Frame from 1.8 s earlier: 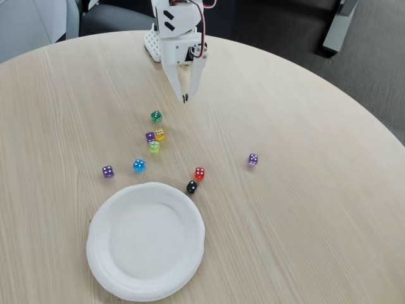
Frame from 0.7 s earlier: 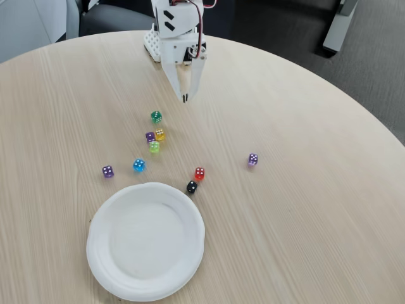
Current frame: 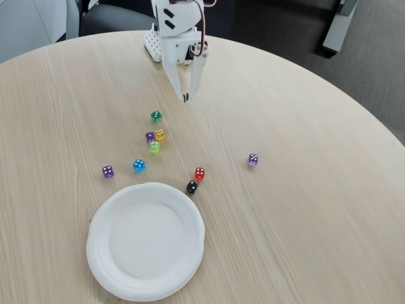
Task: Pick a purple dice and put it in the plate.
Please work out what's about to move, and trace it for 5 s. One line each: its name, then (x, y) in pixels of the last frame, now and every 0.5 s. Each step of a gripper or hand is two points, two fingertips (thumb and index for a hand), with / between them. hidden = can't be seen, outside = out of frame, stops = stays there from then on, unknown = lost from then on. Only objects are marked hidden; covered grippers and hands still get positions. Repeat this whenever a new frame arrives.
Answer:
light green die: (154, 147) (154, 147) (154, 147) (154, 147) (154, 147) (154, 147) (154, 147) (154, 147) (157, 147) (163, 148) (166, 148)
gripper: (184, 102)/(184, 102) (193, 125)/(193, 125) (147, 141)/(147, 141) (111, 127)/(111, 127) (127, 126)/(130, 135) (130, 125)/(130, 139) (124, 124)/(122, 137) (127, 124)/(126, 138) (141, 129)/(143, 143) (151, 131)/(155, 146) (151, 131)/(155, 144)

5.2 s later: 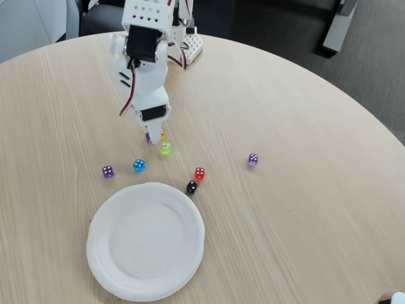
purple die: (150, 137) (150, 137) (149, 135) (148, 132) (145, 132) (135, 137) (124, 145) (146, 143) (171, 142) (173, 157) (172, 171)
human hand: outside outside outside outside outside outside (399, 290)/(383, 288) outside outside outside (340, 302)/(324, 297)
gripper: (150, 131)/(154, 144) (150, 131)/(153, 144) (150, 131)/(152, 141) (150, 131)/(151, 136) (150, 131)/(151, 134) (135, 138)/(136, 141) (126, 148)/(127, 150) (153, 143)/(154, 145) (175, 139)/(178, 140) (174, 157)/(176, 158) (171, 169)/(175, 170)

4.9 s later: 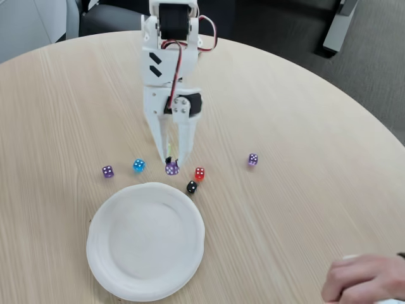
purple die: (172, 168) (172, 179) (172, 190) (172, 195) (170, 203) (166, 219) stops
human hand: (343, 302)/(327, 298) (330, 301)/(315, 295) (317, 301)/(304, 292) (307, 301)/(296, 293) (304, 303)/(295, 296) outside outside outside outside outside outside
gripper: (171, 167)/(175, 168) (171, 176)/(175, 177) (171, 185)/(175, 185) (172, 192)/(175, 193) (172, 193)/(180, 196) (173, 176)/(173, 176) (170, 116)/(170, 116) (170, 112)/(170, 112) (170, 104)/(171, 104) stops

